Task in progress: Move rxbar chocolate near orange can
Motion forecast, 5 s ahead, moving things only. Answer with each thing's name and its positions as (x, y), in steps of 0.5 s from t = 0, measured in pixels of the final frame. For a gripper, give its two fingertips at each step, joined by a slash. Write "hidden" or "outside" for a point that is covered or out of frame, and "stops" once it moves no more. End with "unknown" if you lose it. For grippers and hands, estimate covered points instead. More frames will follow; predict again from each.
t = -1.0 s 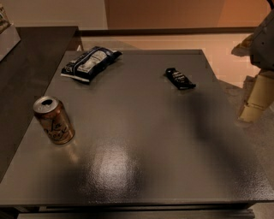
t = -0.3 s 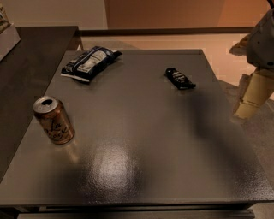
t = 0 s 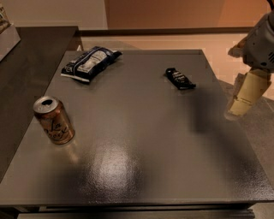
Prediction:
robot gripper: (229, 117)/(229, 53) (221, 111)/(227, 53) (206, 97)/(223, 47) (197, 90)/(218, 45) (189, 89)/(213, 49) (184, 92)/(207, 56) (179, 96)/(201, 62) (175, 98)/(197, 66) (174, 97)/(196, 66) (176, 93)/(191, 71) (177, 91)/(188, 75)

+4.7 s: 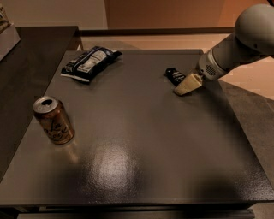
black chocolate rxbar: (180, 79) (179, 80) (178, 80) (165, 84) (152, 87) (139, 98) (125, 109) (112, 118) (101, 123) (94, 127) (94, 132)
robot gripper: (176, 92)/(189, 73) (178, 90)/(187, 76) (180, 88)/(185, 79) (168, 92)/(172, 80) (156, 95)/(160, 82) (143, 107)/(146, 92) (131, 118)/(131, 102) (118, 128)/(118, 110) (108, 133)/(108, 113) (101, 136)/(100, 116) (103, 146)/(99, 111)

